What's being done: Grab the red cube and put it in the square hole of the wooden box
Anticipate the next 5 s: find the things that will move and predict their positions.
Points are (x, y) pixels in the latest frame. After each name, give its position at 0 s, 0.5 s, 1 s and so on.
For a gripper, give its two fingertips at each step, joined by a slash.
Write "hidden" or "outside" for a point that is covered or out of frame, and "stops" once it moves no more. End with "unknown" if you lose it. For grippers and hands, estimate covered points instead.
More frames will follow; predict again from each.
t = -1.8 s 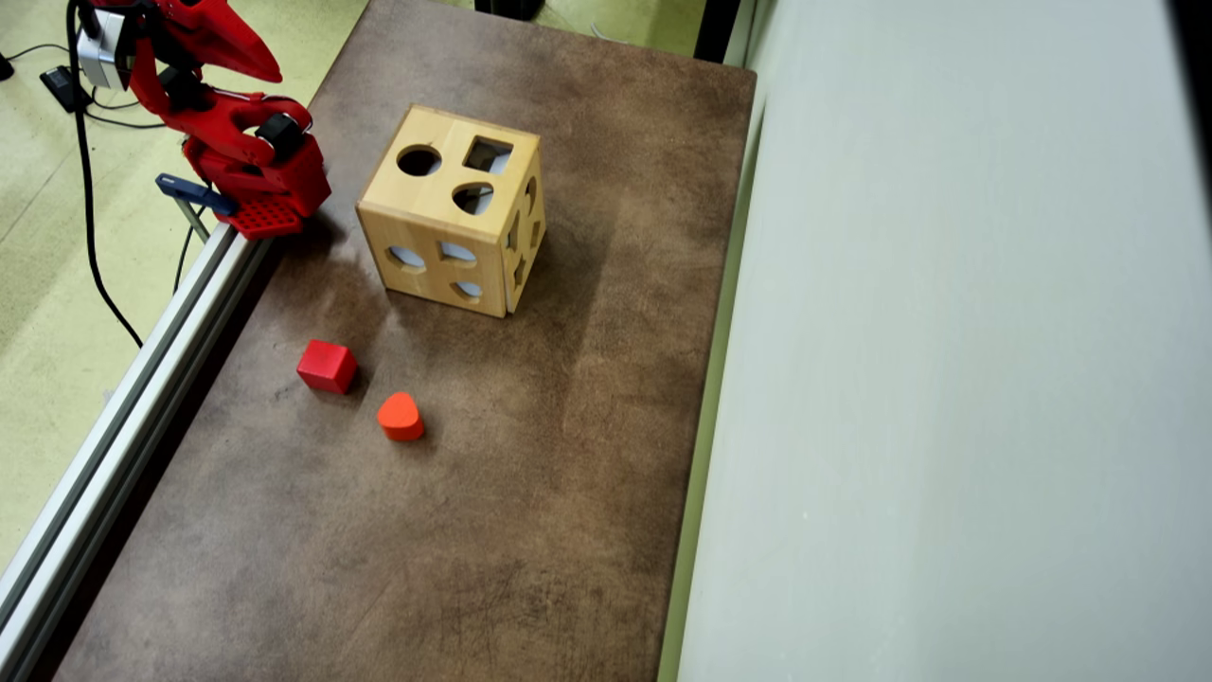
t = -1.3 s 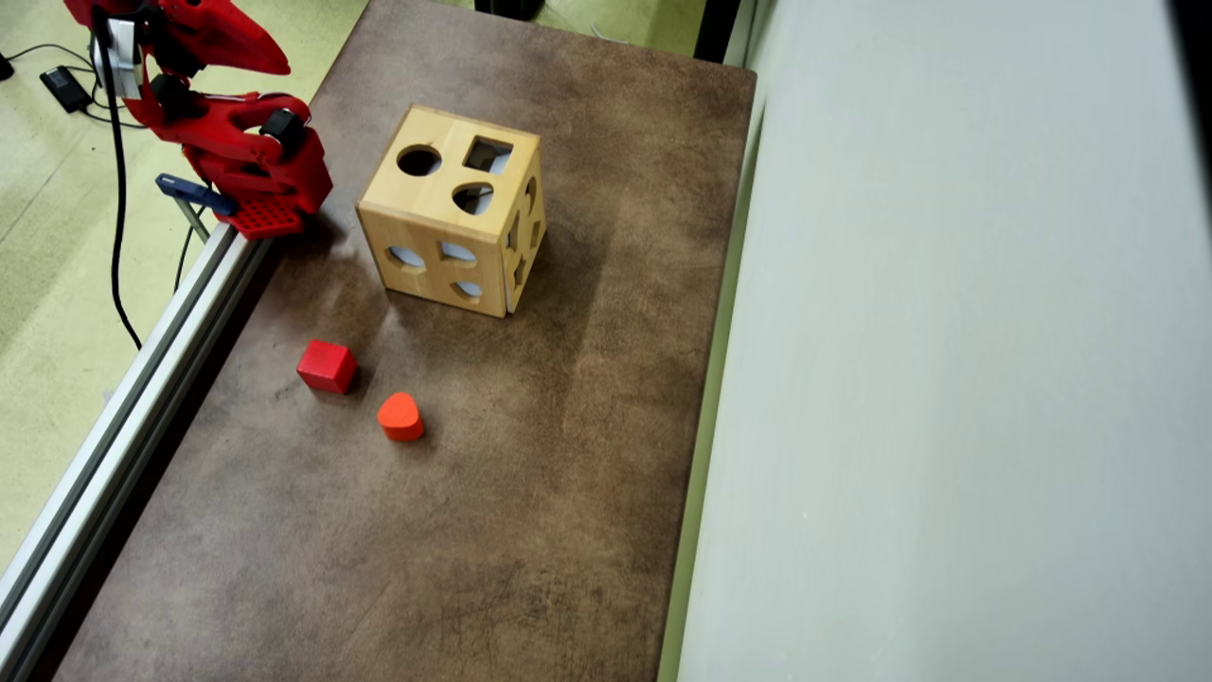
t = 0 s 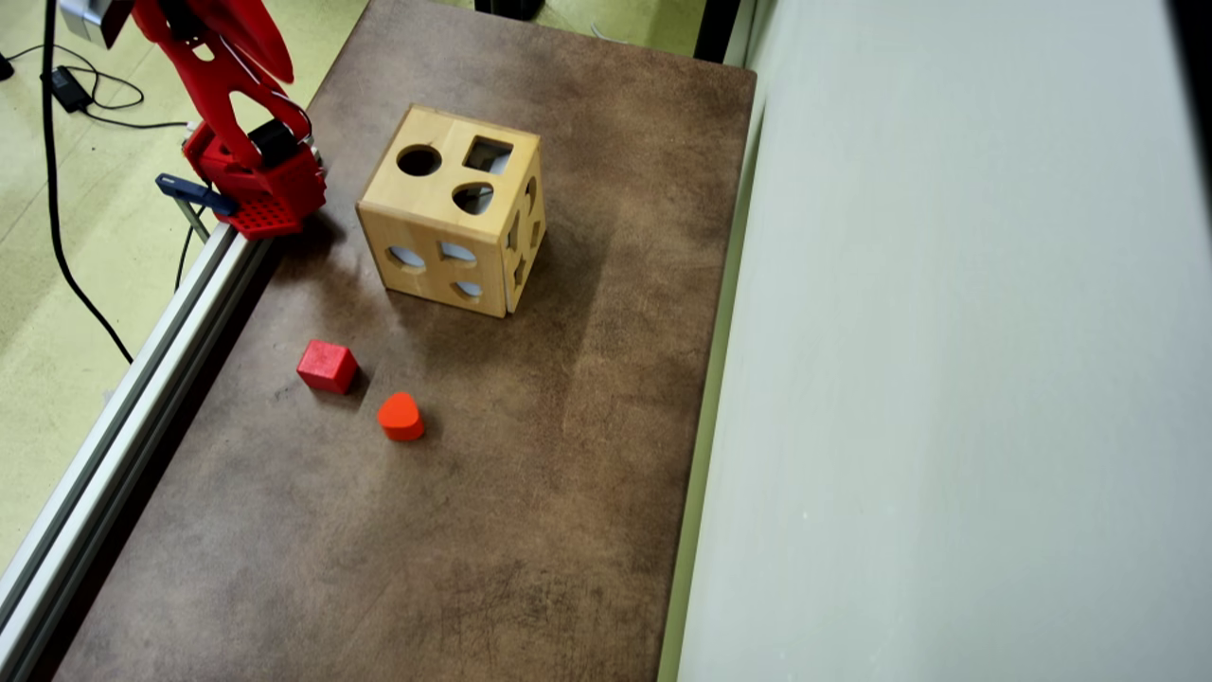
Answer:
gripper: (315, 98)/(313, 99) (308, 187)/(307, 188) (304, 233)/(304, 234) (310, 293)/(310, 294) (310, 310)/(309, 310) (320, 327)/(320, 328) (326, 338)/(325, 339) (324, 338)/(313, 354) (306, 343)/(275, 381) (304, 324)/(273, 362) (309, 321)/(280, 359)

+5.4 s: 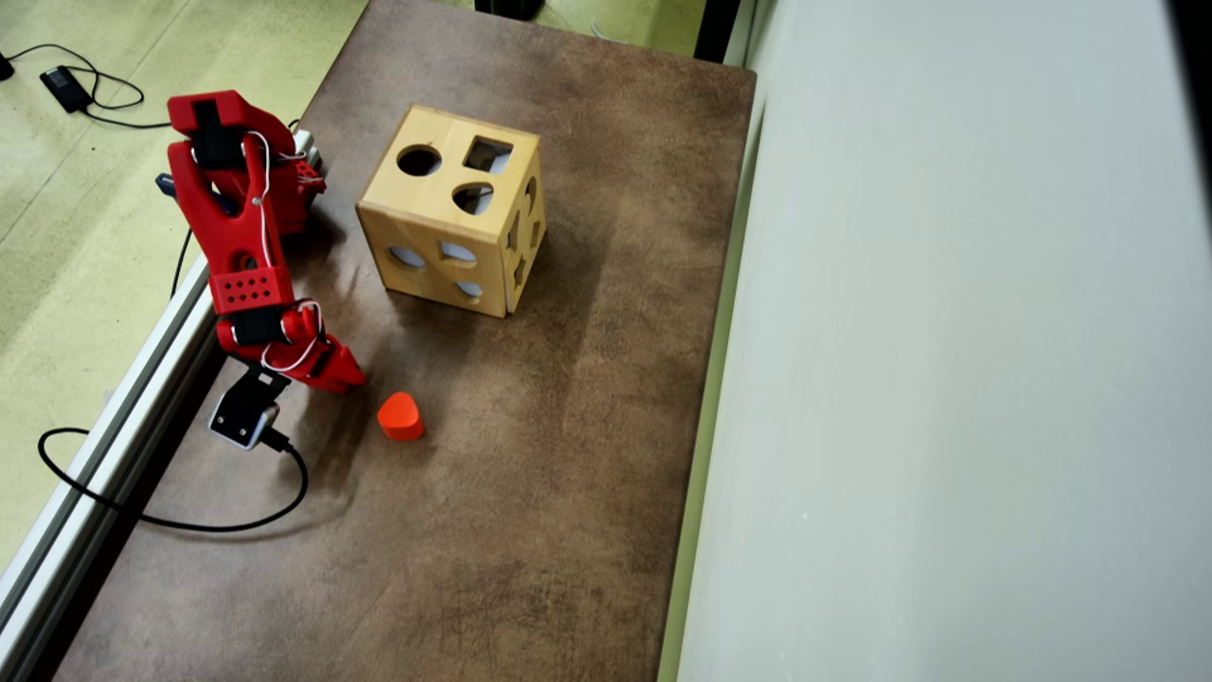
red cube: (326, 368) (326, 368) (322, 366) (309, 324) (278, 281) (290, 236) (367, 185) (423, 159) (448, 169) (469, 148) (478, 144)
gripper: (314, 342)/(285, 379) (315, 345)/(289, 378) (315, 344)/(298, 366) (297, 294)/(280, 317) (275, 262)/(254, 284) (265, 232)/(239, 250) (375, 178)/(359, 199) (414, 155)/(401, 176) (429, 162)/(416, 183) (456, 133)/(445, 154) (460, 137)/(449, 157)

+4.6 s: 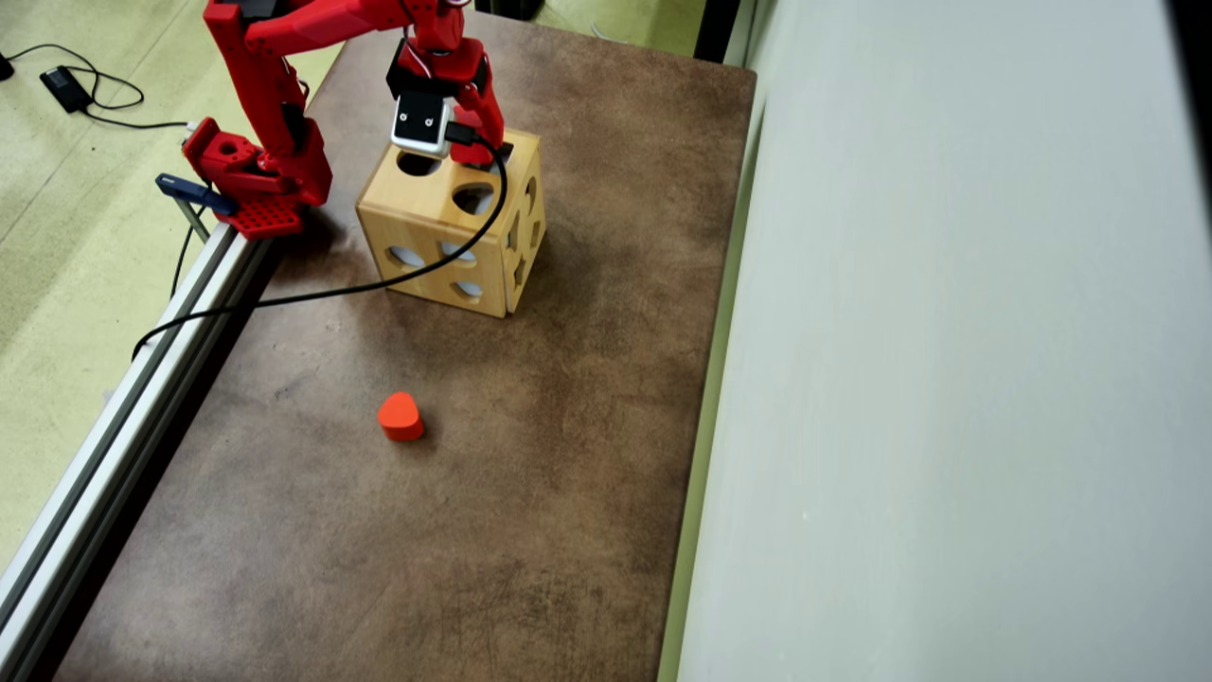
gripper: (457, 136)/(446, 156) (460, 138)/(449, 158) (469, 140)/(457, 160) (471, 147)/(459, 167) (470, 146)/(458, 166) (464, 133)/(448, 167) (377, 6)/(365, 55) (307, 25)/(300, 76) (310, 34)/(302, 84) (310, 53)/(291, 100) (310, 54)/(309, 56)

